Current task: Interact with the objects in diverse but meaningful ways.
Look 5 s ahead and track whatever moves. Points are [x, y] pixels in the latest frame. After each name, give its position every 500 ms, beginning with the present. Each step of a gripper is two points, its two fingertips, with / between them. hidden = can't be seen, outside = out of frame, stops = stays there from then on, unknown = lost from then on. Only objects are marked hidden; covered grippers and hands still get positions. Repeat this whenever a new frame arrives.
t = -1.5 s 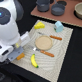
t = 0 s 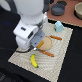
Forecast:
toy bread loaf: [36, 41] [40, 40] [44, 38] [45, 39] [44, 42] stops
gripper: [34, 43]/[38, 38] [41, 38]/[45, 33] [43, 38]/[47, 33] [44, 40]/[47, 35] [43, 42]/[47, 37] [43, 43]/[46, 37] [45, 41]/[50, 33] [52, 31]/[56, 22] [60, 20]/[62, 11] [54, 17]/[55, 9] [48, 13]/[48, 6]

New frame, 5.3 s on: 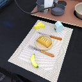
gripper: [47, 10]/[46, 3] [44, 8]/[46, 1] [42, 6]/[48, 2] [46, 2]/outside [47, 1]/outside [46, 0]/outside [48, 1]/outside [48, 4]/[56, 1] [47, 6]/[56, 4] [48, 8]/[56, 5] [50, 9]/[58, 6]

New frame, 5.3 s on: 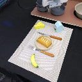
gray frying pan: [58, 9] [58, 9] [58, 9] [59, 9] [62, 10] [67, 7] [68, 10] [68, 15] [69, 17] [68, 17] [62, 16]
gripper: [50, 10]/[59, 8] [50, 11]/[59, 9] [51, 11]/[58, 10] [54, 11]/[55, 11] [55, 10]/[55, 10] [61, 6]/[61, 6] [61, 8]/[61, 8] [58, 15]/[58, 15] [60, 15]/[60, 15] [58, 14]/[58, 14] [54, 13]/[54, 13]

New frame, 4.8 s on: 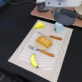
gray frying pan: [66, 16] [59, 16] [52, 20] [46, 26] [40, 29] [35, 29] [30, 27] [26, 28] [24, 26] [24, 27] [23, 28]
gripper: [56, 14]/[56, 14] [50, 12]/[51, 12] [43, 17]/[43, 17] [37, 23]/[37, 23] [31, 26]/[31, 26] [26, 25]/[26, 25] [21, 24]/[22, 24] [17, 25]/[17, 25] [15, 27]/[15, 27] [16, 28]/[16, 28] [16, 31]/[16, 31]

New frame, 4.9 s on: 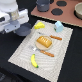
gray frying pan: [23, 28] [22, 31] [22, 34] stops
gripper: [16, 30]/[16, 30] [15, 34]/[15, 34] [14, 36]/[14, 36] [9, 38]/[17, 35] [5, 29]/[17, 24] [17, 24]/[22, 17] [26, 17]/[26, 10] [33, 7]/[30, 2] [37, 9]/[34, 4] [39, 13]/[36, 8] [41, 17]/[38, 10]

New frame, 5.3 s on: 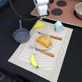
yellow cheese wedge: [39, 25] [39, 25] [39, 25] [39, 25] [39, 25] [40, 26] [40, 25] [42, 18] hidden hidden hidden
gripper: [41, 18]/[38, 12] [40, 21]/[38, 14] [40, 23]/[37, 16] [39, 26]/[37, 19] [39, 27]/[37, 21] [39, 28]/[37, 22] [39, 27]/[38, 24] [42, 19]/[40, 17] [41, 4]/[39, 2] outside outside

